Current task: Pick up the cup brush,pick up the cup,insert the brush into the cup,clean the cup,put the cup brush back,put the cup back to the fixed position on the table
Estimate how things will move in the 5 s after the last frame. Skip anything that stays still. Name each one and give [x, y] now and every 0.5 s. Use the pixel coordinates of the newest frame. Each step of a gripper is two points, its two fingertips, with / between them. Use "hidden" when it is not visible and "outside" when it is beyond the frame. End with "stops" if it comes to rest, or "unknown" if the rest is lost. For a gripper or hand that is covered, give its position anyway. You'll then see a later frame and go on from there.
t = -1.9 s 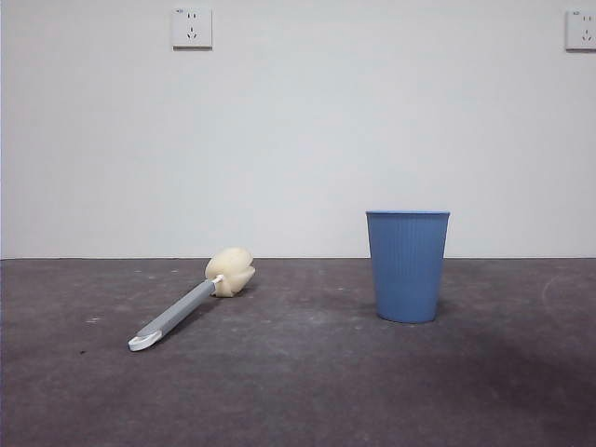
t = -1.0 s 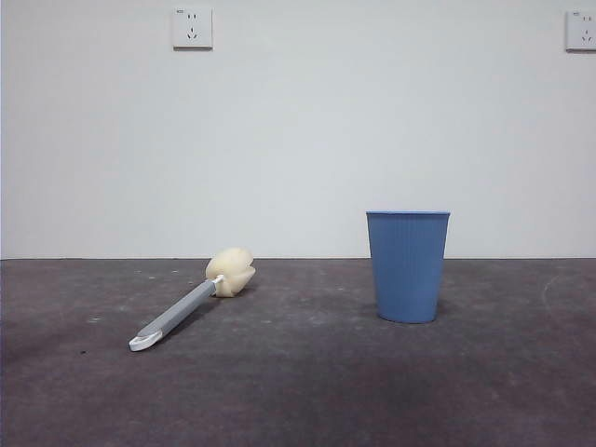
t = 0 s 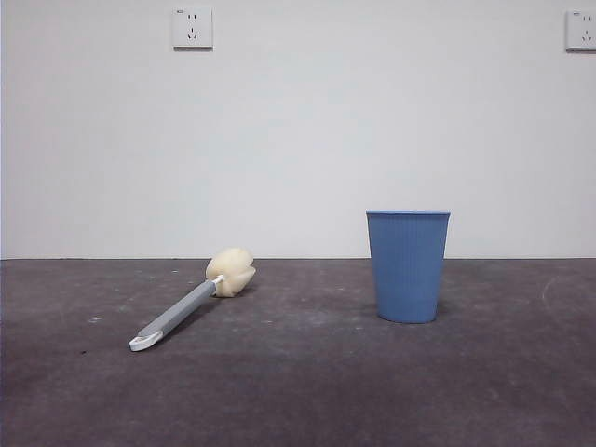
cup brush with sponge head and grey handle: [196, 297] [196, 297] [196, 297] [196, 297] [196, 297] [200, 295] [205, 256] [168, 129] [132, 100] [131, 106] [131, 108]
left gripper: outside outside outside [27, 103]/[84, 76] [119, 273]/[203, 262] [130, 321]/[197, 325] [146, 281]/[169, 288] [98, 148]/[121, 153] [55, 113]/[73, 120] [50, 118]/[67, 125] [49, 120]/[65, 126]
right gripper: outside outside outside outside outside outside outside [553, 97]/[577, 144] [413, 218]/[499, 245] [376, 264]/[454, 273] [371, 266]/[440, 272]

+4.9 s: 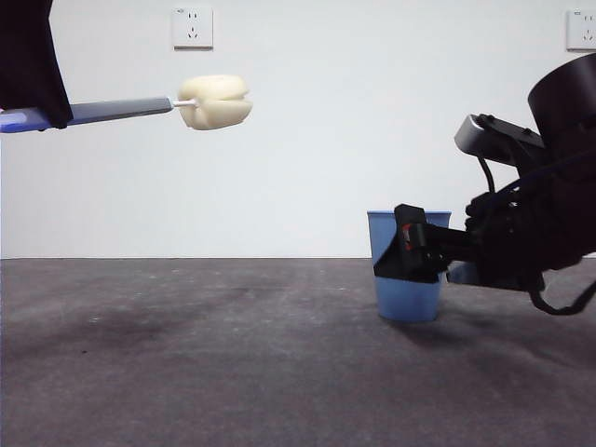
cup brush with sponge head and grey handle: [129, 109] [136, 107] [139, 116] [150, 135] [185, 183] [258, 238] [228, 246] [197, 234] [196, 216] [241, 221] [259, 244]
blue ribbed plastic cup: [408, 265] [408, 265] [427, 224] [455, 198] [474, 203] [442, 235] [457, 242] [477, 233] [481, 226] [453, 221] [430, 214]
left gripper: [48, 120]/[63, 127] [51, 119]/[68, 126] [34, 130]/[49, 136] [15, 145]/[22, 151] [8, 187]/[10, 194] [72, 242]/[77, 253] [35, 253]/[39, 264] outside outside [55, 234]/[61, 244] [93, 267]/[100, 278]
right gripper: [374, 272]/[447, 277] [363, 251]/[424, 257] [381, 221]/[444, 217] [416, 220]/[466, 201] [456, 261]/[472, 220] [451, 309]/[443, 244] [474, 312]/[459, 249] [487, 301]/[475, 241] [486, 295]/[476, 236] [455, 293]/[448, 232] [431, 289]/[428, 226]

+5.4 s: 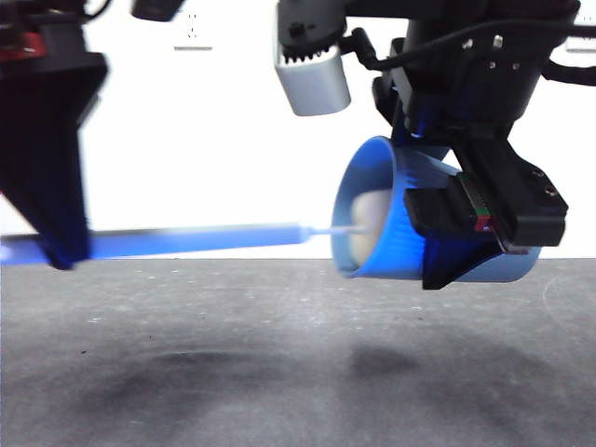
cup brush with sponge head and grey handle: [242, 237] [150, 144] [167, 147] [191, 253] [193, 301] stops
blue ribbed plastic cup: [431, 213] [489, 129] [520, 18] [537, 0] [533, 0] [459, 3] [420, 174] [408, 261] stops
left gripper: [61, 258]/[66, 268] [16, 163]/[21, 169] [96, 175]/[119, 182] [137, 285]/[166, 290] [143, 333]/[177, 331] [124, 263]/[189, 242] [58, 49]/[115, 5] [44, 50]/[101, 6] [34, 57]/[93, 15] [25, 64]/[84, 23] [15, 73]/[69, 31]
right gripper: [427, 288]/[426, 224] [450, 169]/[488, 140] [448, 7]/[526, 0] outside outside outside [375, 166]/[441, 173] [367, 254]/[427, 257] [365, 258]/[426, 260] [374, 307]/[449, 302] [400, 217]/[491, 237]

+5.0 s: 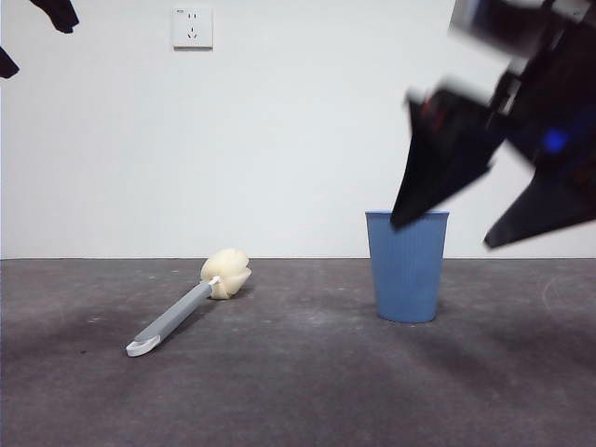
left gripper: [14, 74]/[70, 31] [31, 48]/[46, 29] [33, 44]/[43, 37] [33, 44]/[43, 37] outside outside outside outside outside outside outside
right gripper: [394, 225]/[487, 244] [553, 19]/[585, 81] [567, 51]/[573, 62] [566, 52]/[573, 62] [566, 52]/[573, 62] [566, 52]/[573, 62] [566, 52]/[573, 62] [566, 52]/[573, 62] [566, 52]/[573, 62] [573, 52]/[580, 62] outside

